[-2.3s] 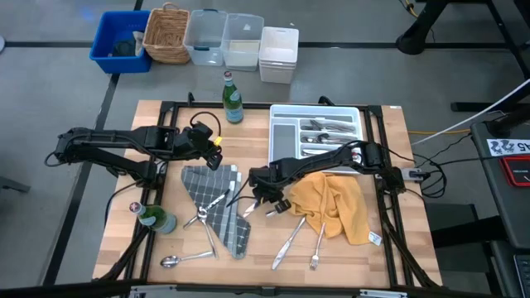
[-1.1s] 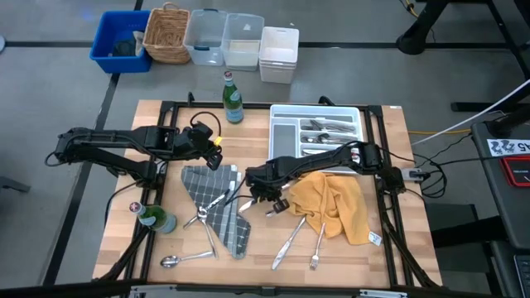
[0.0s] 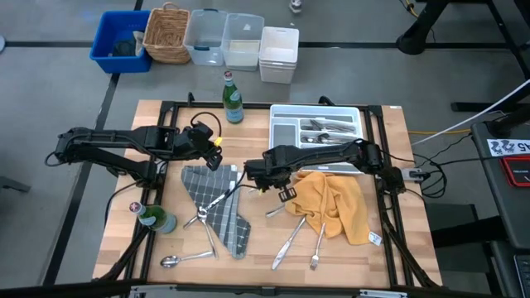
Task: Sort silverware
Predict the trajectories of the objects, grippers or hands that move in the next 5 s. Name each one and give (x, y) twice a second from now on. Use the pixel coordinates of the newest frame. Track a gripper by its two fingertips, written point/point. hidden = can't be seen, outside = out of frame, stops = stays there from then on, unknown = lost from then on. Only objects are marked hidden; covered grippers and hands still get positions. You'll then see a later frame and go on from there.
silver table knife: (267, 181) (283, 164) (303, 148) (321, 144) (328, 150) stops
robot's left gripper: (217, 145)/(219, 147) (217, 145)/(219, 147) (217, 145)/(219, 147) (217, 145)/(219, 147) (218, 145)/(219, 147) (224, 159)/(225, 160) (219, 203)/(220, 204) (206, 227)/(208, 227) stops
robot's right gripper: (279, 180)/(278, 178) (295, 166)/(294, 164) (300, 145)/(301, 142) (329, 151)/(329, 149) (334, 153)/(334, 151) (332, 151)/(333, 149) stops

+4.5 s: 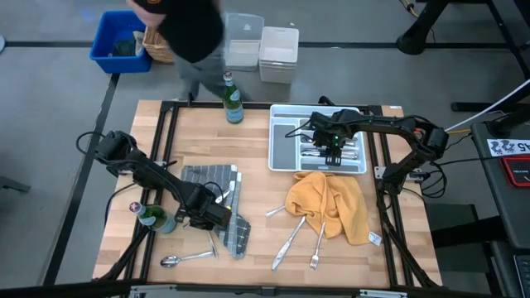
silver fork: (208, 232) (208, 232) (208, 232) (208, 233) (209, 234) (213, 236) (224, 223) (244, 184) (268, 134) stops
silver spoon: (185, 258) (185, 258) (185, 258) (181, 260) (174, 262) stops
robot's left gripper: (205, 228)/(207, 229) (204, 228)/(208, 229) (202, 224)/(209, 224) (203, 226)/(211, 226) (208, 225)/(209, 225) (214, 227)/(215, 227) (226, 220)/(226, 220) (258, 159)/(258, 159) (266, 127)/(266, 127) stops
robot's right gripper: (332, 153)/(333, 147) (332, 153)/(333, 147) (332, 153)/(333, 147) (332, 153)/(333, 147) (332, 153)/(333, 147) (336, 155)/(337, 149) (337, 153)/(338, 147) (316, 145)/(318, 139) (291, 140)/(292, 135) (275, 137)/(275, 130) (272, 134)/(273, 126)

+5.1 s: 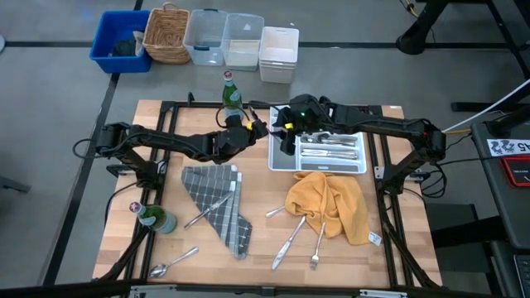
silver fork: (267, 130) (268, 129) (268, 130) (268, 130) (270, 131) (278, 132) (295, 131) (313, 130) (323, 129) stops
robot's left gripper: (265, 123)/(265, 123) (268, 121)/(268, 121) (267, 123)/(267, 123) (266, 123)/(267, 123) (266, 125)/(267, 125) (267, 132)/(271, 132) (271, 148)/(274, 150) (269, 154)/(272, 156) (264, 172)/(267, 174) (222, 204)/(225, 207) (206, 207)/(209, 210)
robot's right gripper: (271, 134)/(273, 126) (270, 136)/(272, 129) (271, 134)/(273, 127) (271, 132)/(273, 129) (271, 135)/(271, 134) (280, 137)/(280, 136) (311, 130)/(312, 129) (328, 142)/(328, 142) (332, 142)/(332, 141) stops

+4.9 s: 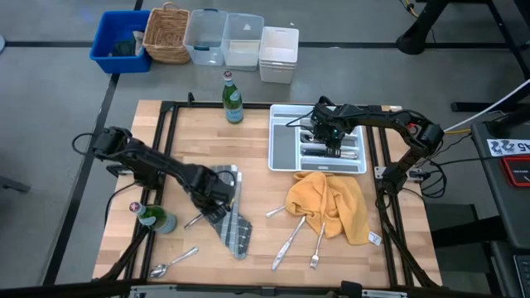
silver table knife: (209, 210) (209, 210) (208, 210) (215, 205) (234, 194) (248, 180) (254, 161) (259, 145) (259, 142) (260, 140) (266, 142)
robot's left gripper: (205, 208)/(208, 212) (206, 208)/(209, 211) (206, 208)/(208, 211) (209, 209)/(210, 210) (225, 209)/(225, 209) (253, 168)/(254, 168) (259, 148)/(260, 148) (261, 144)/(262, 144) (263, 142)/(264, 141) (264, 141)/(264, 140) (267, 149)/(269, 149)
robot's right gripper: (331, 144)/(332, 138) (331, 144)/(332, 138) (331, 144)/(332, 138) (334, 140)/(335, 134) (318, 136)/(319, 130) (303, 150)/(304, 146) (275, 155)/(276, 150) (266, 153)/(268, 148) (266, 154)/(268, 148) (268, 151)/(268, 150) (273, 153)/(273, 152)

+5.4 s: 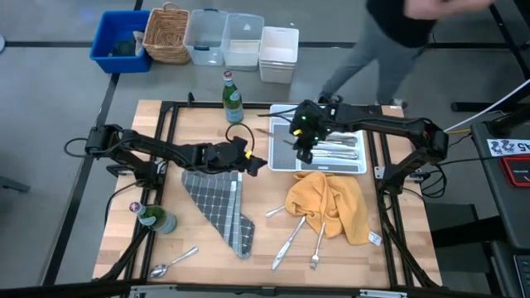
silver table knife: (280, 138) (298, 143) (317, 147) (331, 151) stops
silver spoon: (172, 262) (172, 262) (172, 262) (172, 262) (172, 262) (172, 262) (172, 262) (172, 262) (172, 262) (172, 262) (196, 249)
robot's left gripper: (263, 160)/(267, 162) (262, 175)/(266, 178) (262, 180)/(265, 183) (262, 179)/(265, 183) (249, 226)/(249, 231) (211, 250)/(212, 255) (188, 248)/(187, 254) (187, 253)/(185, 260) (193, 253)/(190, 260) (195, 253)/(192, 260) (214, 239)/(211, 246)
robot's right gripper: (293, 148)/(293, 148) (325, 160)/(325, 159) (335, 155)/(335, 154) (344, 158)/(344, 157) (339, 156)/(339, 154) stops

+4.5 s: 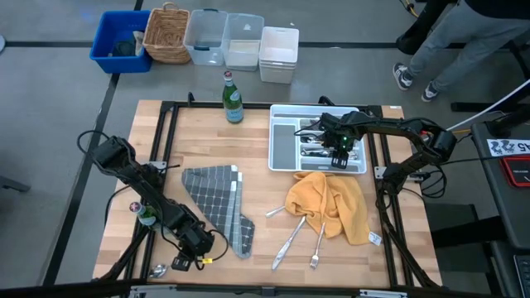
silver spoon: (172, 262) (196, 249) (208, 241) (210, 239) (210, 239) (210, 239) (210, 241) (213, 252) (237, 220) (272, 156) (299, 130)
robot's left gripper: (195, 253)/(192, 260) (214, 239)/(211, 246) (228, 225)/(227, 233) (216, 235)/(218, 242) (208, 237)/(211, 244) (207, 235)/(210, 241) (209, 236)/(209, 236) (211, 250)/(211, 250) (245, 234)/(245, 234) (299, 144)/(300, 144) (312, 128)/(313, 128)
robot's right gripper: (338, 158)/(340, 152) (338, 158)/(340, 152) (338, 158)/(340, 152) (338, 158)/(340, 152) (338, 158)/(340, 152) (339, 158)/(340, 152) (337, 154)/(339, 148) (330, 141)/(332, 134) (331, 132)/(332, 125) (335, 129)/(337, 122) (335, 117)/(337, 110)

